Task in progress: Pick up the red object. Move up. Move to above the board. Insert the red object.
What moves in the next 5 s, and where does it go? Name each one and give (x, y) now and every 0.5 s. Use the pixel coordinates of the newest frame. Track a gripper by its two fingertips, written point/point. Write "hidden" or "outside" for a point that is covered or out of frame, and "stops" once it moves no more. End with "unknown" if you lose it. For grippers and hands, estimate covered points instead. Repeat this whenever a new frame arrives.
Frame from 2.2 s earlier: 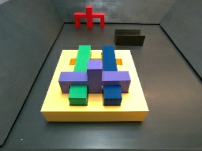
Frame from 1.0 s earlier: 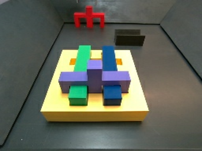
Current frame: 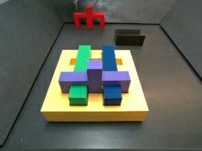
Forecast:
red three-pronged block: (89, 17) (89, 17) (88, 17) (85, 17) (84, 17) (85, 16) (84, 10) hidden hidden hidden (92, 0)
robot gripper: (77, 10)/(94, 11) (76, 10)/(94, 11) (78, 10)/(92, 11) (81, 10)/(89, 11) (80, 11)/(88, 11) (80, 10)/(88, 11) (80, 4)/(88, 4) outside outside outside outside

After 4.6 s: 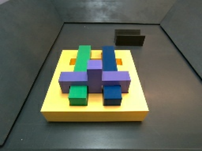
red three-pronged block: hidden (92, 0) (95, 1) (95, 9) (96, 18) (99, 25) (104, 29) (102, 30) (98, 32) (95, 34) (95, 36)
robot gripper: outside outside outside outside outside (91, 13)/(108, 15) (97, 18)/(114, 19) (94, 20)/(110, 21) (89, 22)/(105, 22) (87, 25)/(103, 25) (87, 27)/(103, 27)

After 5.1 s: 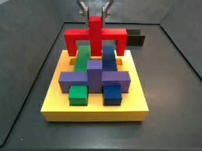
red three-pronged block: (96, 37) (95, 40) (94, 47) (95, 47) (96, 47) (97, 48) (97, 48) (98, 49) (97, 50) (97, 52) (97, 53)
robot gripper: (87, 28)/(104, 28) (87, 32)/(102, 32) (87, 38)/(102, 38) (88, 38)/(103, 39) (89, 39)/(104, 39) (90, 39)/(105, 40) (91, 39)/(106, 40) (92, 40)/(106, 41) (91, 41)/(106, 42) (91, 43)/(105, 44) (91, 44)/(105, 45)

